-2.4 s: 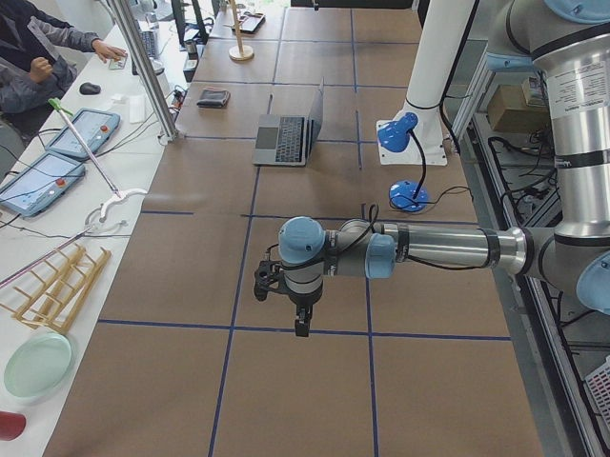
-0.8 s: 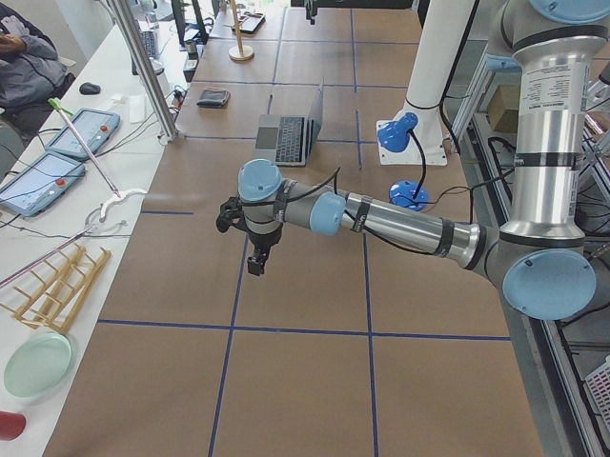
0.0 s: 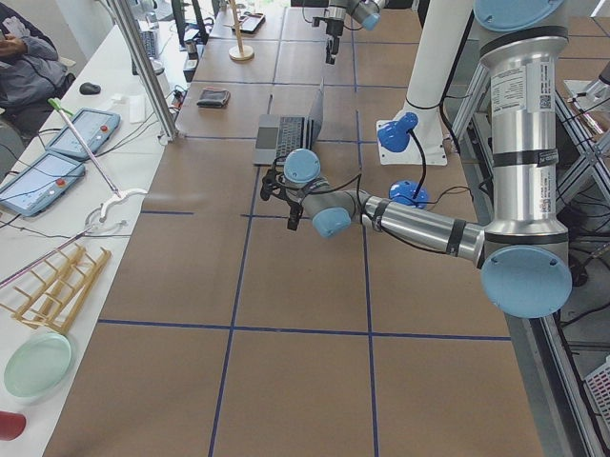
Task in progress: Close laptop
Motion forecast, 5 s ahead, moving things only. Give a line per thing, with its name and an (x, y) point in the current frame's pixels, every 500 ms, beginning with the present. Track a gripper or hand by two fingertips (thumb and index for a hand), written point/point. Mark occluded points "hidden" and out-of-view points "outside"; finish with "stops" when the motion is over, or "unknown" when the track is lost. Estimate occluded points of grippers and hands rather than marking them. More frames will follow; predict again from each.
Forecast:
smartphone: hidden hidden hidden hidden hidden hidden hidden hidden (90, 55) (114, 54) (114, 54)
human hand on the left: (16, 39)/(24, 44) (16, 38)/(23, 43) (16, 38)/(23, 43) (16, 38)/(23, 43) (10, 42)/(16, 48) (4, 47)/(8, 53) (11, 53)/(16, 59) (19, 59)/(24, 65) (24, 64)/(30, 69) (26, 68)/(33, 74) (33, 78)/(39, 83)
human hand on the right: (6, 37)/(11, 35) (6, 37)/(11, 35) (6, 36)/(11, 34) (6, 36)/(11, 34) outside outside outside outside (76, 51)/(84, 52) (82, 53)/(92, 53) (74, 63)/(82, 66)
robot's left gripper: (299, 219)/(306, 194) (312, 193)/(318, 170) (324, 175)/(330, 153) (330, 158)/(333, 141) (332, 139)/(332, 139) (329, 137)/(329, 137) (327, 136)/(327, 136) (317, 136)/(318, 136) (307, 134)/(307, 133) (301, 131)/(301, 131) (293, 132)/(293, 132)
robot's right gripper: (337, 70)/(332, 69) (348, 82)/(344, 83) (344, 88)/(341, 89) (339, 91)/(338, 91) (336, 90)/(336, 91) (332, 89)/(332, 89) (325, 87)/(325, 87) (318, 85)/(318, 85) (312, 86)/(312, 86) (305, 85)/(305, 85) (293, 89)/(293, 89)

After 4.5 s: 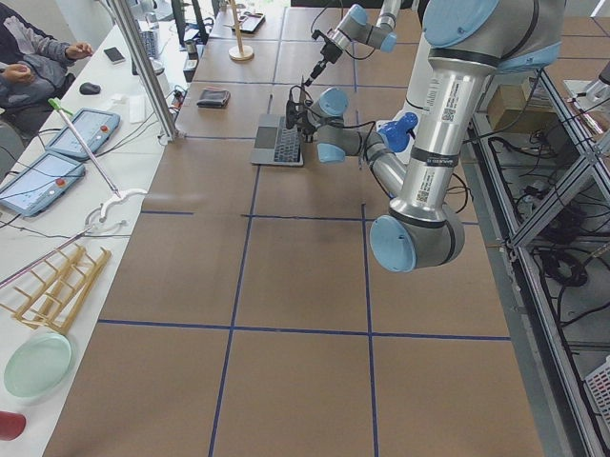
human hand on the left: (26, 68)/(32, 73) (32, 77)/(39, 82) (39, 86)/(45, 91) (45, 95)/(51, 100) stops
human hand on the right: (83, 52)/(92, 52) (75, 63)/(83, 65) (66, 73)/(73, 77) (58, 83)/(63, 90) stops
robot's left gripper: (302, 131)/(302, 131) (294, 132)/(294, 132) (283, 138)/(283, 137) (275, 155)/(275, 155) (275, 163)/(275, 153) (276, 163)/(274, 142) (283, 166)/(283, 147) (287, 190)/(294, 171) (277, 259)/(290, 234) (289, 324)/(298, 291) (295, 334)/(302, 300)
robot's right gripper: (305, 85)/(305, 85) (294, 89)/(294, 89) (285, 94)/(285, 94) (282, 111)/(282, 111) (284, 113)/(286, 110) (284, 102)/(290, 94) (292, 82)/(295, 71) (298, 53)/(296, 42) (306, 19)/(301, 10) (319, 9)/(315, 1) (320, 8)/(317, 1)

